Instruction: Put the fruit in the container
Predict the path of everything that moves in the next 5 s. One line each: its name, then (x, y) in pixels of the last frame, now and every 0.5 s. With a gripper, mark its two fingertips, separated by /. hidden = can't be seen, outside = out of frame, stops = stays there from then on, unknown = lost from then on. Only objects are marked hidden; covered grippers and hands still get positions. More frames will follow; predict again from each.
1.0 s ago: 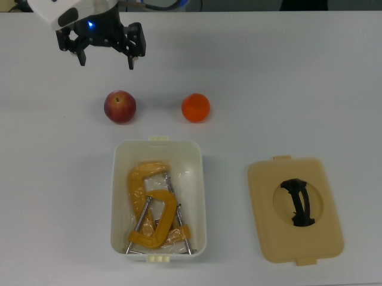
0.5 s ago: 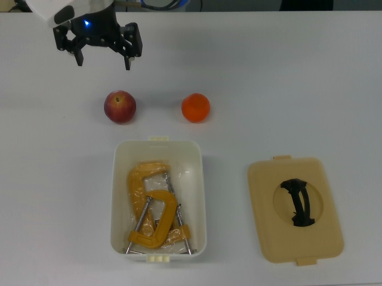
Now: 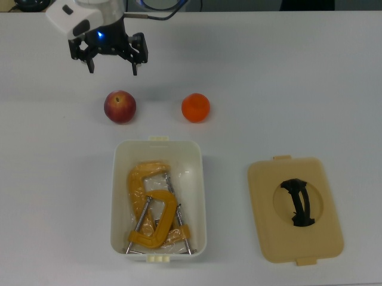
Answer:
red apple: (120, 107) (120, 107) (120, 107) (122, 108) (125, 108) (154, 135) (156, 173) (153, 176) stops
gripper: (94, 71)/(134, 73) (99, 95)/(136, 96) (101, 102)/(135, 102) (107, 106)/(138, 105) (109, 106)/(143, 106) (138, 131)/(176, 130) (139, 143)/(181, 144) (155, 111)/(194, 110) (182, 91)/(217, 85) (180, 98)/(212, 92) (177, 103)/(207, 96)

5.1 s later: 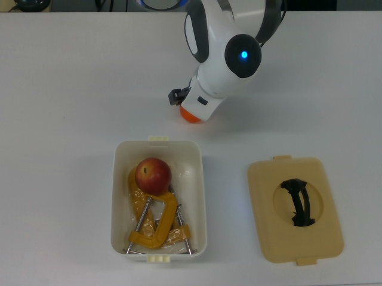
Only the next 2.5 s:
red apple: (153, 176) (153, 176) (153, 176) (150, 177) (141, 178) (143, 177)
orange fruit: (194, 108) (196, 110) (194, 122) (182, 147) (186, 179) (186, 179)
gripper: (178, 103)/(205, 97) (183, 104)/(205, 99) (181, 109)/(208, 105) (158, 136)/(188, 135) (144, 132)/(186, 132) (110, 100)/(152, 103)

